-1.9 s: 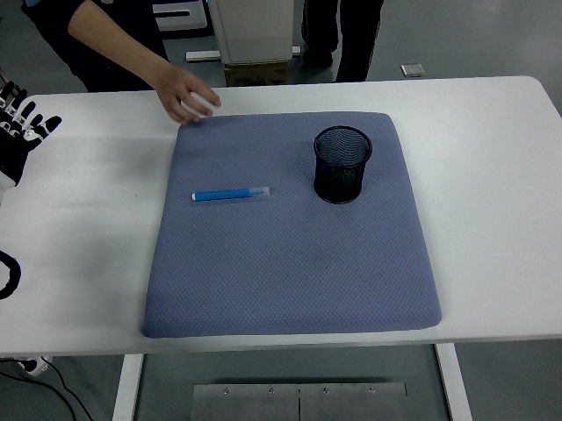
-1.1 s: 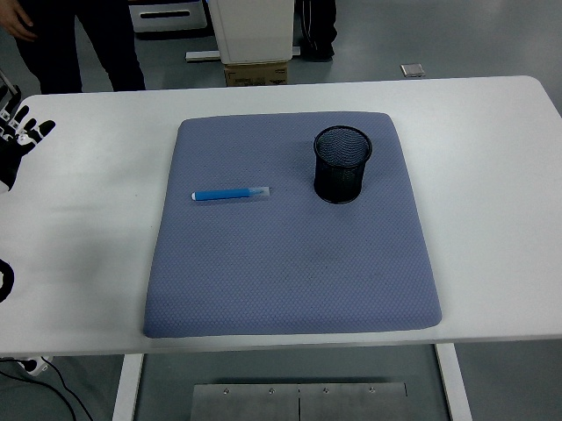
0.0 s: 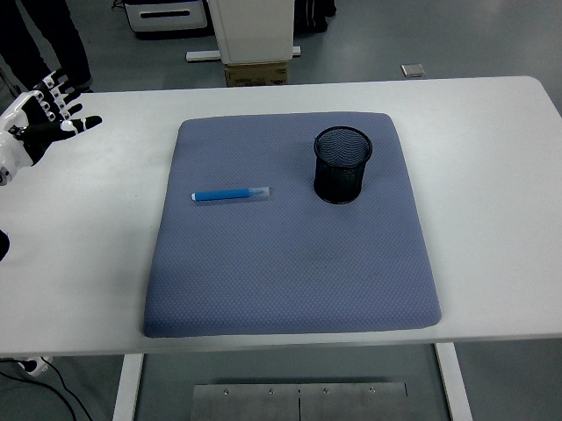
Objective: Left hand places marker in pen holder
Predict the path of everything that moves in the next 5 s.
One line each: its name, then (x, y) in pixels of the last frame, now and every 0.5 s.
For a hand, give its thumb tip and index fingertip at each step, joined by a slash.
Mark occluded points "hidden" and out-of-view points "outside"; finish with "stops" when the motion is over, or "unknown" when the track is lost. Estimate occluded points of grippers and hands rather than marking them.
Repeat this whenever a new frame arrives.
blue marker with translucent cap: (230, 194) (230, 194) (230, 194) (230, 194) (230, 194) (230, 194) (230, 194) (230, 194) (229, 198) (228, 202) (227, 206)
black and white robot left hand: (102, 119)/(81, 93) (143, 142)/(129, 93) (193, 177)/(196, 112) (217, 214)/(245, 146) (226, 208)/(259, 146) (214, 223)/(262, 168) (215, 227)/(263, 174) (218, 232)/(266, 180) (224, 226)/(262, 192) (229, 222)/(259, 201) (233, 220)/(256, 207)
human hand: outside outside outside (9, 59)/(15, 71) (36, 82)/(35, 91) outside outside outside outside outside outside

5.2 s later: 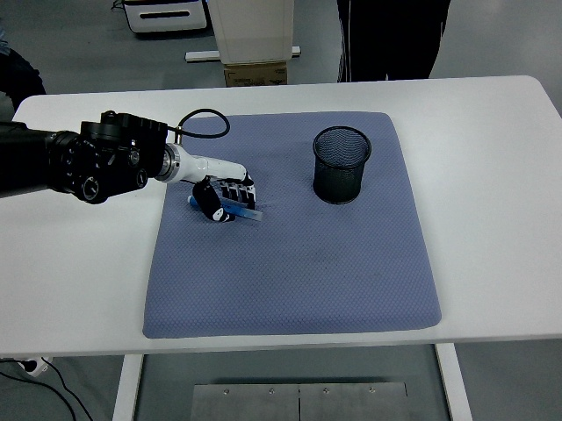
black and white robot left hand: (234, 218)/(254, 209) (237, 217)/(252, 211) (234, 214)/(249, 209) (233, 216)/(252, 209) (233, 211)/(252, 204) (235, 207)/(255, 200) (236, 204)/(254, 197) (232, 206)/(249, 200) (231, 214)/(253, 205) (230, 219)/(252, 210) (231, 218)/(249, 212)

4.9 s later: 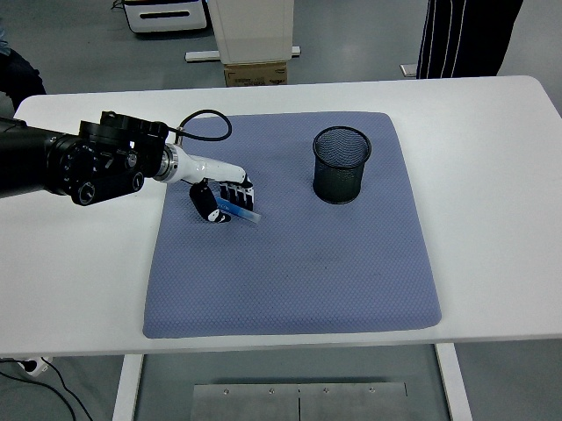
blue marker with translucent cap: (226, 206) (225, 207) (223, 197) (242, 173) (279, 155) (333, 138) (358, 124) (364, 116) (372, 120) (347, 164) (332, 164)
black and white robot left hand: (231, 219)/(250, 211) (231, 216)/(246, 214) (229, 205)/(243, 204) (248, 181)/(263, 178) (286, 162)/(300, 156) (340, 143)/(357, 134) (365, 127)/(380, 117) (369, 118)/(383, 108) (378, 123)/(390, 109) (367, 106)/(378, 74) (294, 24)/(290, 7)

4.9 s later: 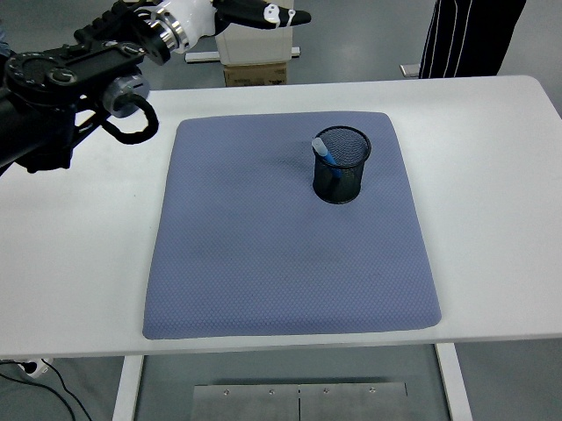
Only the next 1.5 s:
black and white robot left hand: (311, 18)/(307, 0) (234, 47)/(224, 33) (157, 77)/(141, 65) (81, 107)/(58, 97)

